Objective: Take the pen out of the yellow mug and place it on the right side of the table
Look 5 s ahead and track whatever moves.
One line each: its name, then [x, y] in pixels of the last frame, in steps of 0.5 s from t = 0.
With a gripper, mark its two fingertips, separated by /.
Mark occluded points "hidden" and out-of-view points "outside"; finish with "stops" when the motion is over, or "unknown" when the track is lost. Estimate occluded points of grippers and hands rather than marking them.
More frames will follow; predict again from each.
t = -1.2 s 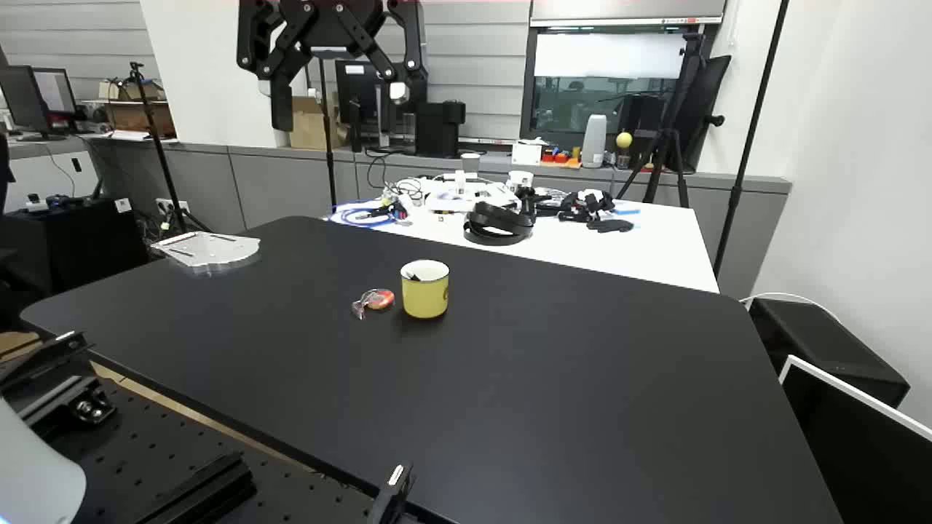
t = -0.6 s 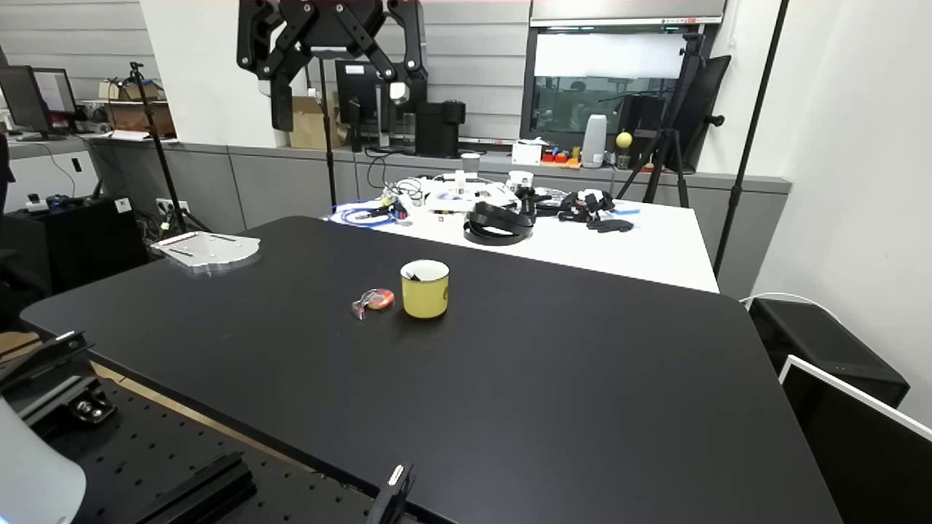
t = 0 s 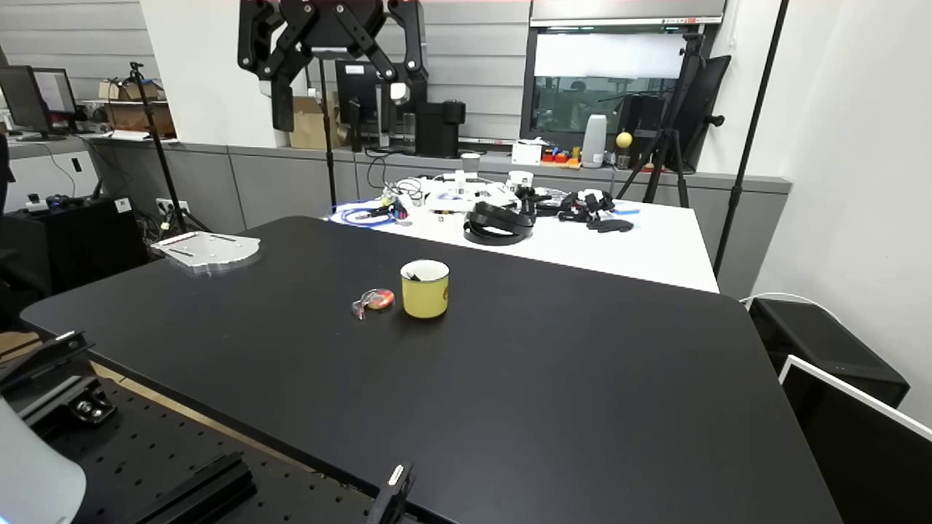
gripper: [389, 132]/[293, 130] [422, 136]/[337, 137] [468, 147]/[397, 150] [479, 167]/[423, 172] [452, 188]/[406, 190] [446, 216]/[402, 213] [453, 245]/[407, 239] [451, 257]/[405, 247] [445, 259]/[402, 251] [440, 264]/[397, 256] [439, 269]/[397, 262]

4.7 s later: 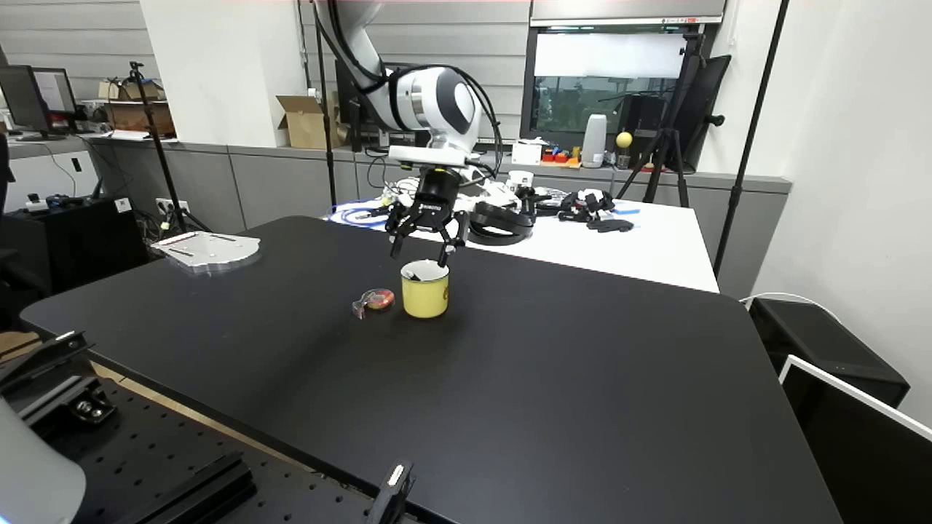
black and grey pen: [424, 287] [424, 287] [424, 287] [424, 287] [424, 287] [425, 282] [428, 250] [432, 217] [475, 242] [527, 281] [541, 306]
gripper: [439, 266]/[396, 258] [436, 272]/[399, 265] [423, 274]/[409, 271] [423, 278]/[401, 274] [417, 283]/[402, 280] [413, 282]/[407, 281] [412, 251]/[406, 250] [414, 207]/[408, 205] [494, 226]/[488, 225] [540, 284]/[534, 283] [532, 318]/[526, 317]

